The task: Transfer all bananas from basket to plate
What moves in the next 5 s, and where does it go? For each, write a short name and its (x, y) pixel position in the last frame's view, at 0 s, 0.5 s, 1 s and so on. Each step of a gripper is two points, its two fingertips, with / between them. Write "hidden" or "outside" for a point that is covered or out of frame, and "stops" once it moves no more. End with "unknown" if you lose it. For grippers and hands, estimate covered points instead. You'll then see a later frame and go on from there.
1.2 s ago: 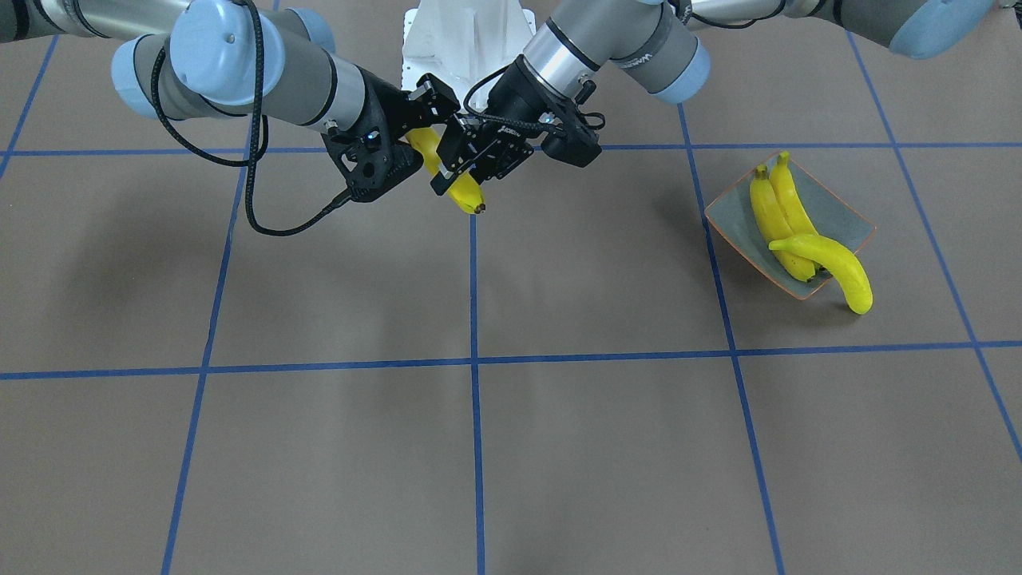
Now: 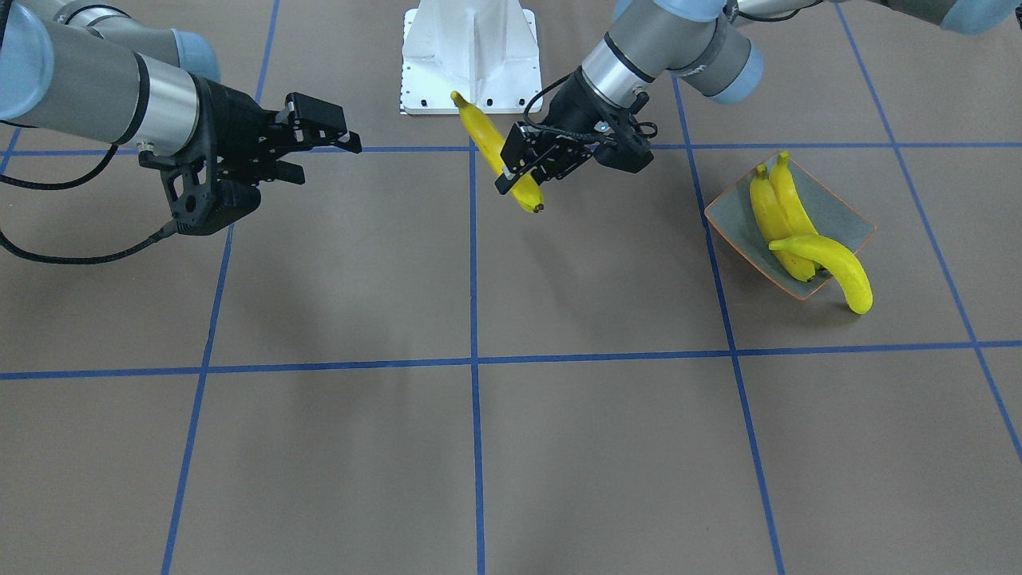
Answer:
yellow banana: (497, 152) (576, 157) (653, 164) (710, 194) (734, 214) (744, 219) (752, 223) stops
robot's left gripper: (517, 194)/(496, 191) (597, 187)/(576, 183) (671, 206)/(649, 201) (729, 235)/(707, 231) (751, 251)/(729, 248) (771, 265)/(748, 261) (777, 263)/(753, 259) stops
robot's right gripper: (360, 146)/(309, 176) (344, 183)/(291, 207) (338, 201)/(284, 222) (331, 210)/(276, 229) (330, 217)/(275, 235) (332, 222)/(277, 238) (330, 227)/(275, 243) (329, 229)/(274, 244) stops

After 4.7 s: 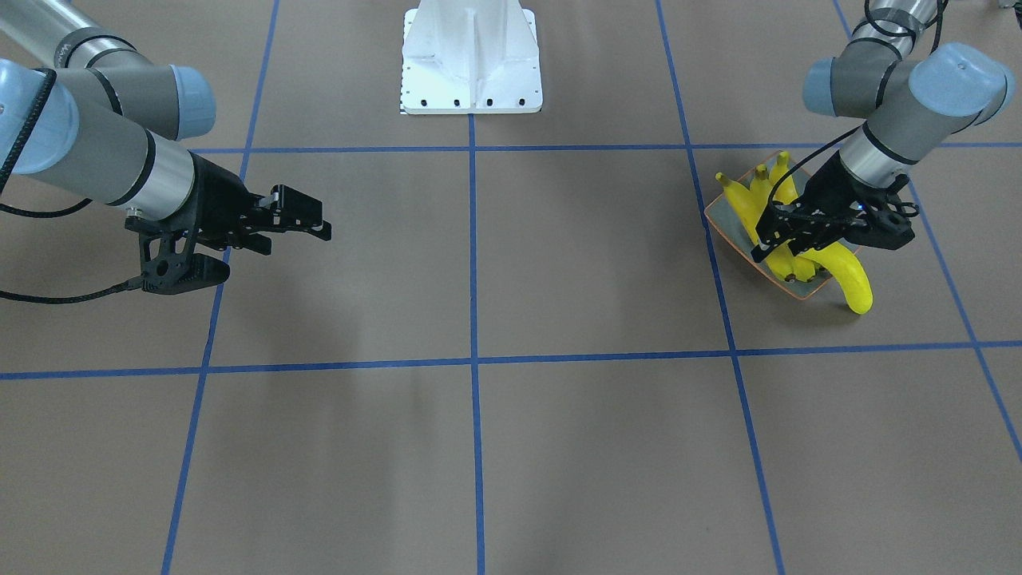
robot's left gripper: (777, 262)/(754, 259) (784, 257)/(760, 255) (791, 256)/(754, 251) (792, 251)/(745, 243) (848, 256)/(801, 250) (993, 261)/(935, 257) outside outside outside outside outside
robot's right gripper: (329, 235)/(274, 249) (329, 235)/(274, 249) (328, 236)/(273, 250) (325, 239)/(270, 253) (247, 280)/(187, 294) (59, 326)/outside outside outside outside outside outside

